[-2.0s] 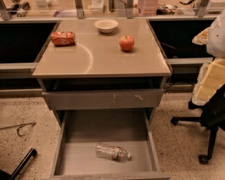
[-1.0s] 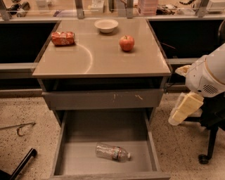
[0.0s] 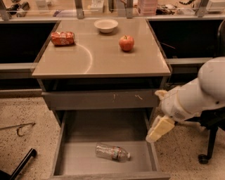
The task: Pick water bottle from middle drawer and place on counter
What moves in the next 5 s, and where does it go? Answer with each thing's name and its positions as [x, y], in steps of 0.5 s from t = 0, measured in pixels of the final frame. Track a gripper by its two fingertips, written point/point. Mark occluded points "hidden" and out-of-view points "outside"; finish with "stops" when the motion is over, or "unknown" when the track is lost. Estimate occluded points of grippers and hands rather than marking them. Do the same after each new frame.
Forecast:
robot gripper with yellow fingers: [155, 93]/[149, 140] [144, 104]/[136, 148] [141, 108]/[131, 150] [132, 115]/[122, 155] [123, 123]/[113, 160] [116, 129]/[106, 164] [113, 132]/[103, 165] [113, 134]/[102, 166] [112, 137]/[102, 164] [110, 140]/[102, 160] [108, 143]/[103, 156]

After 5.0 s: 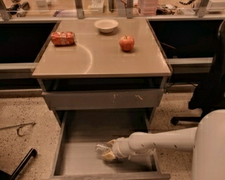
clear plastic water bottle: [112, 152] [108, 147] [103, 142] [98, 132] [93, 123] [87, 109] [81, 85] [78, 65] [84, 61] [93, 57] [98, 58]
robot gripper with yellow fingers: [108, 143]/[103, 156] [102, 139]/[98, 152] [97, 134]/[94, 149] [92, 124]/[88, 139] [86, 114]/[81, 129] [80, 99]/[75, 115] [73, 76]/[69, 93] [70, 54]/[65, 75] [78, 50]/[73, 69] [87, 46]/[82, 64] [92, 48]/[87, 64]

